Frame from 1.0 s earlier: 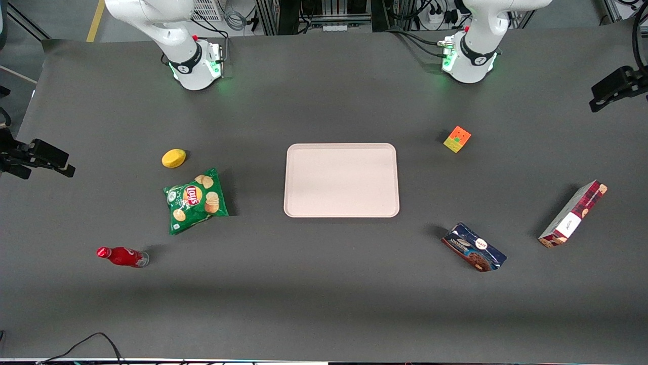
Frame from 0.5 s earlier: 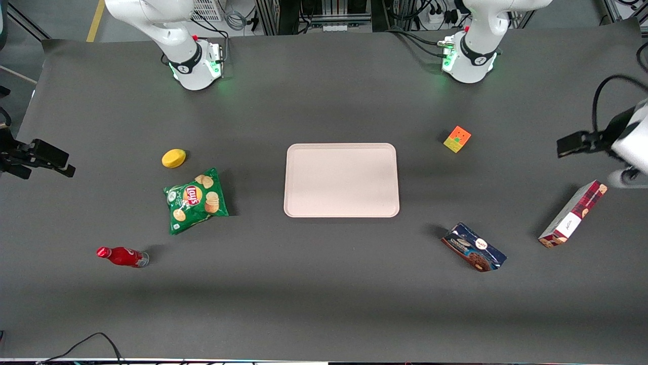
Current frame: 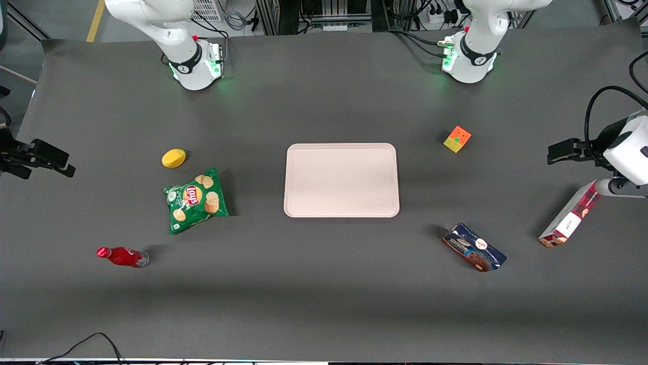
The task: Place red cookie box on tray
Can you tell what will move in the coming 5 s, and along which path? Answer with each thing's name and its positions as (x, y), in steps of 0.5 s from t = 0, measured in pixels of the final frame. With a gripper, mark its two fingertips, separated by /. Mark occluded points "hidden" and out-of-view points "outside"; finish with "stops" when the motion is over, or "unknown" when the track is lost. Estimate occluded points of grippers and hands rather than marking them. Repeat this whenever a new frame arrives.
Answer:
red cookie box: (573, 214) (573, 214) (573, 214) (573, 214) (573, 214) (573, 214) (572, 213) (562, 205) (513, 182) (438, 167) (411, 173)
gripper: (551, 160)/(595, 162) (551, 167)/(594, 169) (587, 177)/(628, 189) (575, 181)/(607, 196) (566, 194)/(596, 210) (562, 200)/(590, 216) (568, 209)/(577, 214) (566, 204)/(573, 207) (505, 178)/(513, 179) (434, 162)/(441, 162) (401, 172)/(408, 171)

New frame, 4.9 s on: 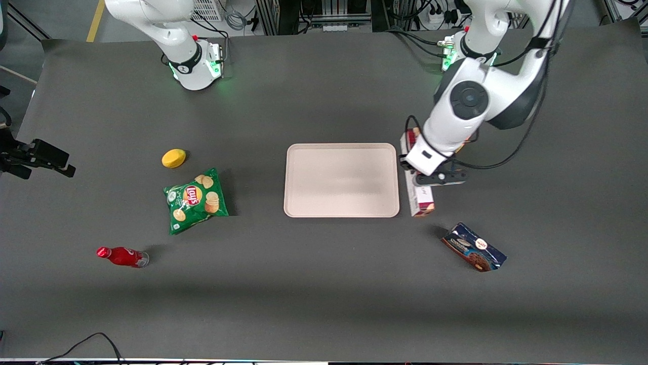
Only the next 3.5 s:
red cookie box: (418, 172) (389, 173) (383, 173) stops
gripper: (412, 171)/(419, 170) (385, 169)/(391, 168) (380, 172)/(386, 171) (378, 173)/(385, 171) (373, 176)/(400, 172) (400, 189)/(429, 186) (495, 193)/(531, 192) (556, 164)/(596, 163)

